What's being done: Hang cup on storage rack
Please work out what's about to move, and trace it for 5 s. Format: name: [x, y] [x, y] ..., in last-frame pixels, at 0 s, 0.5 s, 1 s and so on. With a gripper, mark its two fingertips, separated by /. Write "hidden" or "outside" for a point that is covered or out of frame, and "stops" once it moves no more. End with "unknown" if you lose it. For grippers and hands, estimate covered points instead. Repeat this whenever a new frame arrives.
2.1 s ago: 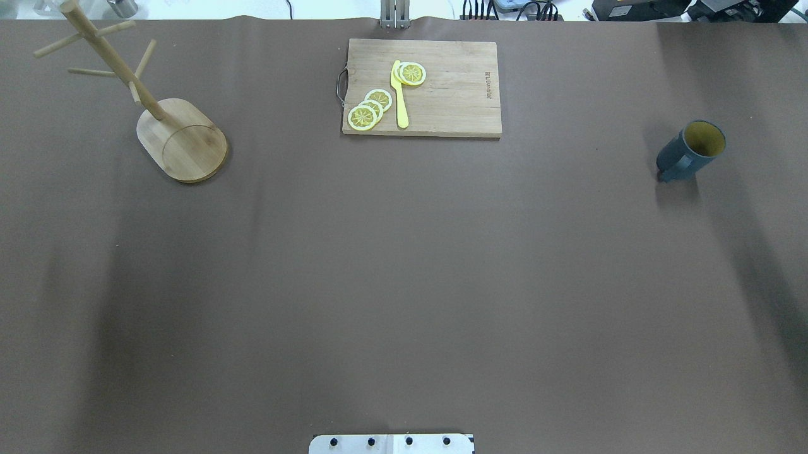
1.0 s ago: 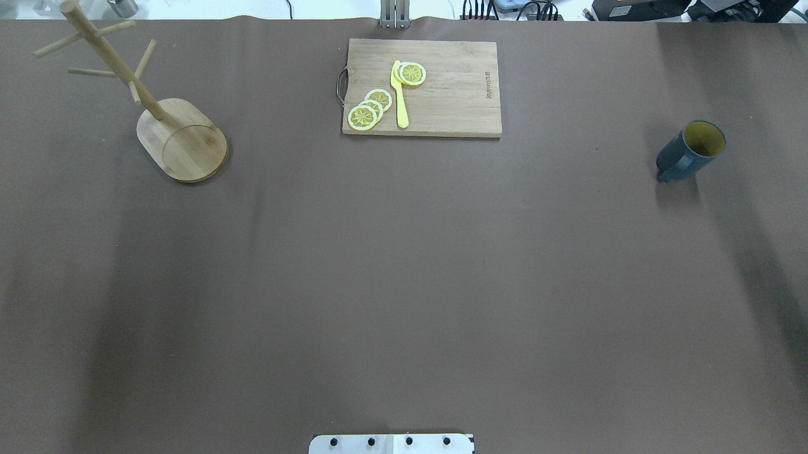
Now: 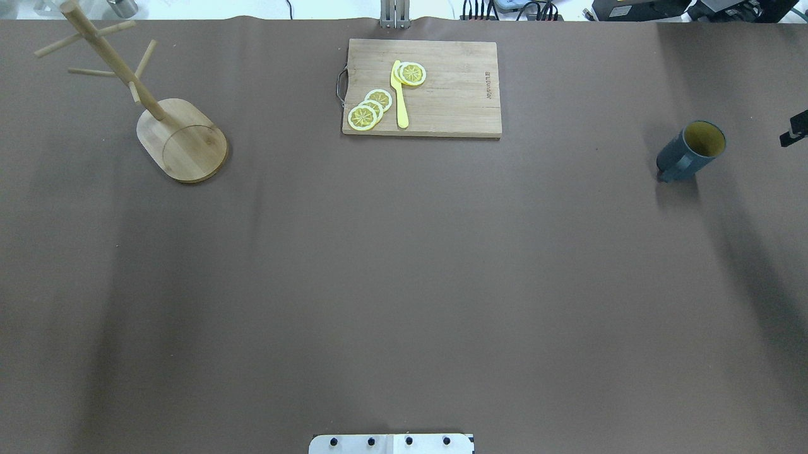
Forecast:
blue cup with yellow interior: [691, 150] [691, 150] [691, 150] [685, 146] [675, 140] [570, 159] [452, 206] [397, 223] [374, 225] [366, 233] [365, 235]
robot's left gripper: outside outside outside outside outside outside [7, 169]/[35, 180] [157, 153]/[186, 174] [236, 164]/[269, 186] [266, 180]/[300, 203] [285, 206]/[318, 230]
robot's right gripper: [775, 139]/outside [726, 129]/[771, 136] [708, 145]/[748, 149] [715, 151]/[728, 152] [699, 136]/[701, 136] [598, 159]/[599, 159] [477, 208]/[479, 209] [418, 225]/[420, 226] [398, 225]/[400, 226] [391, 231]/[395, 233] [383, 207]/[412, 222]

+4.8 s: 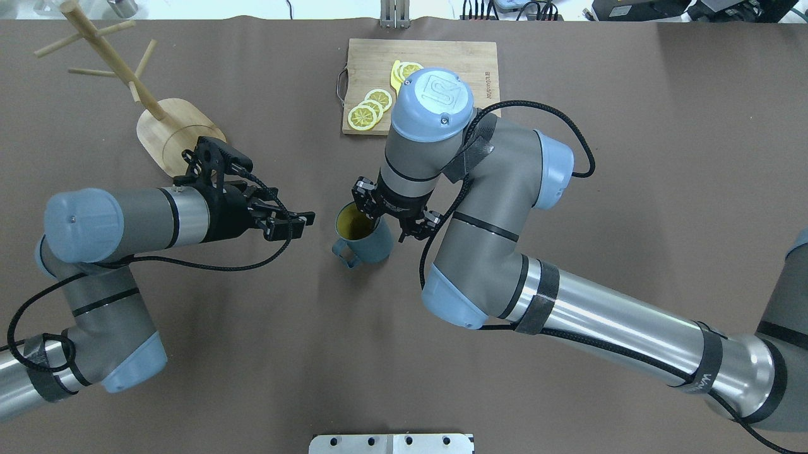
blue cup with yellow interior: [364, 233] [367, 237] [370, 237] [371, 237] [370, 232] [365, 217] [360, 201] [315, 153] [227, 70] [171, 27] [147, 24]
robot's left gripper: [275, 192]/[308, 216] [302, 233]/[335, 259] [314, 256]/[346, 284] [324, 247]/[357, 273] [328, 245]/[357, 267] [342, 253]/[354, 263] [348, 249]/[357, 254] [322, 178]/[330, 178] [223, 73]/[225, 64] [165, 49]/[163, 37] [151, 32]/[146, 19]
robot's right gripper: [383, 224]/[401, 232] [429, 168]/[460, 184] [569, 136]/[602, 147] [685, 130]/[733, 137] [706, 129]/[756, 134] [706, 125]/[756, 131] [705, 124]/[755, 130] [706, 124]/[755, 129] [710, 117]/[761, 122] stops

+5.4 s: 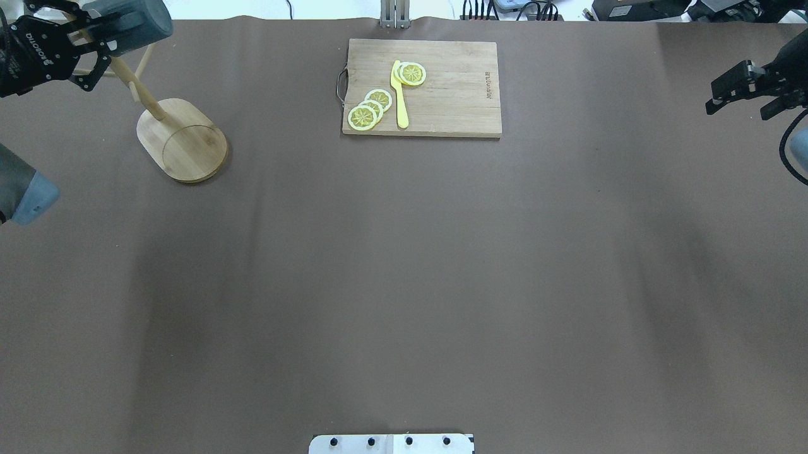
blue cup with yellow interior: [129, 23] [127, 24] [139, 37] stops
robot's left gripper: [125, 28]/[117, 14] [115, 24]/[106, 9] [120, 50]/outside [110, 58]/outside [100, 66]/[56, 4] [57, 90]/[8, 26] [0, 108]/outside outside outside outside outside
robot's right gripper: [709, 111]/[761, 115] [708, 109]/[760, 114] [706, 109]/[757, 115] [706, 110]/[757, 115] [706, 109]/[758, 115] [710, 110]/[761, 116] [729, 104]/[782, 111] [758, 105]/outside [789, 120]/outside [804, 143]/outside [806, 149]/outside

